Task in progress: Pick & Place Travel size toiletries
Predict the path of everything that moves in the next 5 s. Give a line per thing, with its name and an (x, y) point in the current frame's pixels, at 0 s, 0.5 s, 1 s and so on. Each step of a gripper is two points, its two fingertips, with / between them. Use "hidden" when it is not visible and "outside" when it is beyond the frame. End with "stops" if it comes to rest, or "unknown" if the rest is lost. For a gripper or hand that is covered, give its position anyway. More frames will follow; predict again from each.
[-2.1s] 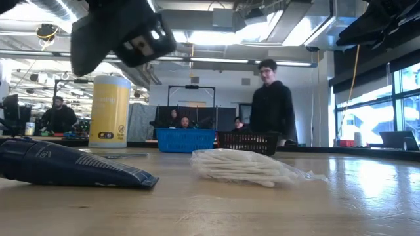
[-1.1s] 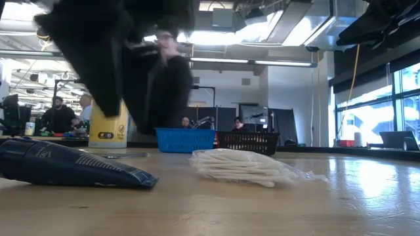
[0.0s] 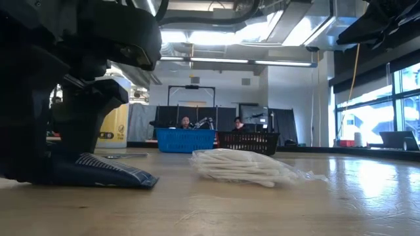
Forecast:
dark blue hair trimmer: (71, 165) (86, 167) (89, 165) (94, 166) (97, 166) (98, 167) (102, 158) (106, 149) (129, 129) (190, 88) (207, 79)
robot's left gripper: (78, 173)/(30, 180) (77, 173)/(43, 177) (65, 171)/(35, 173) (74, 154)/(48, 153) (101, 152)/(60, 151) (88, 174)/(45, 181) (86, 175)/(59, 180) (85, 171)/(58, 175) (103, 143)/(83, 143) (180, 93)/(176, 93) (198, 84)/(199, 87)

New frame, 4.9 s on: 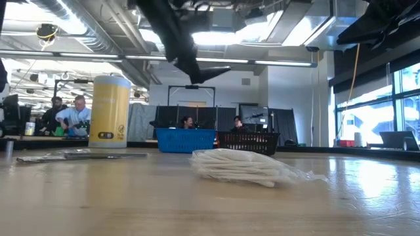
dark blue hair trimmer: (209, 74) (201, 93) (193, 113) (188, 136) (186, 144) hidden hidden hidden hidden hidden hidden
robot's left gripper: (202, 80)/(202, 82) (192, 87)/(194, 89) (187, 117)/(189, 119) (185, 135)/(186, 137) (177, 129)/(179, 133) (177, 86)/(180, 84) (158, 70)/(159, 63) (155, 55)/(157, 51) (155, 77)/(159, 77) (147, 122)/(152, 125) (132, 148)/(136, 153)

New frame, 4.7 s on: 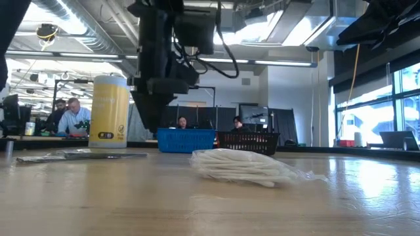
black comb in clear wrapper: (103, 154) (103, 153) (103, 152) (101, 151) (104, 146) (117, 130) (145, 115) (178, 101) (198, 98) (193, 120) (188, 139)
robot's left gripper: (147, 127)/(152, 131) (130, 155)/(135, 158) (130, 158)/(134, 161) (130, 152)/(132, 154) (127, 148)/(128, 149) (135, 130)/(135, 130) (182, 95)/(182, 95) (212, 78)/(212, 78) (209, 85)/(209, 85) (205, 115)/(205, 115) (200, 132)/(200, 132)

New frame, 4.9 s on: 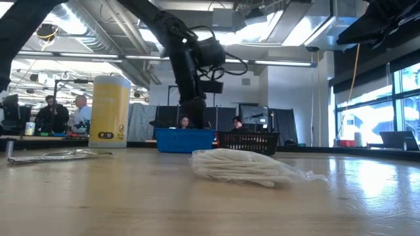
robot's left gripper: (201, 129)/(201, 130) (202, 127)/(202, 131) (205, 118)/(204, 122) (201, 80)/(201, 84) (163, 63)/(165, 61) (111, 87)/(116, 86) (105, 121)/(113, 122) (92, 144)/(102, 145) (92, 159)/(103, 160) (90, 161)/(97, 163) (93, 158)/(98, 159)

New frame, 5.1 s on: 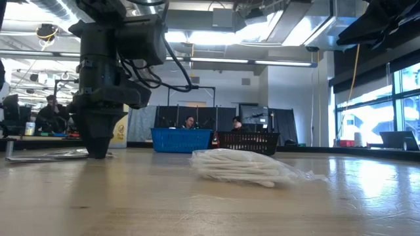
black comb in clear wrapper: (57, 158) (50, 158) (50, 159) (50, 159) (49, 160) (48, 160) (48, 159) (47, 159) (46, 158) (50, 154) (62, 145)
robot's left gripper: (92, 158)/(98, 159) (93, 154)/(97, 153) (86, 152)/(87, 152) (95, 153)/(99, 152) (106, 156)/(114, 154) (96, 165)/(103, 166) (94, 164)/(100, 166) (90, 163)/(92, 164) (94, 149)/(94, 149) (95, 148)/(95, 148) (106, 134)/(106, 134)

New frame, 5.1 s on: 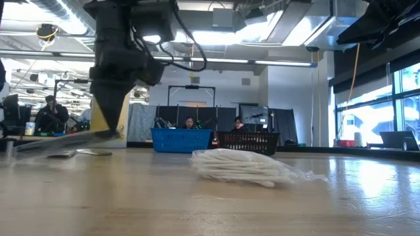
black comb in clear wrapper: (65, 144) (120, 130) (174, 117) (193, 111) (183, 113) (176, 119) (172, 124) (168, 130) stops
robot's left gripper: (112, 129)/(112, 129) (160, 116)/(160, 116) (184, 98)/(184, 98) (192, 85)/(192, 85) (190, 86)/(190, 86) (176, 95)/(176, 95) (175, 112)/(175, 112) (164, 112)/(164, 112) (157, 108)/(156, 112) (157, 107)/(154, 111) (159, 113)/(157, 117)

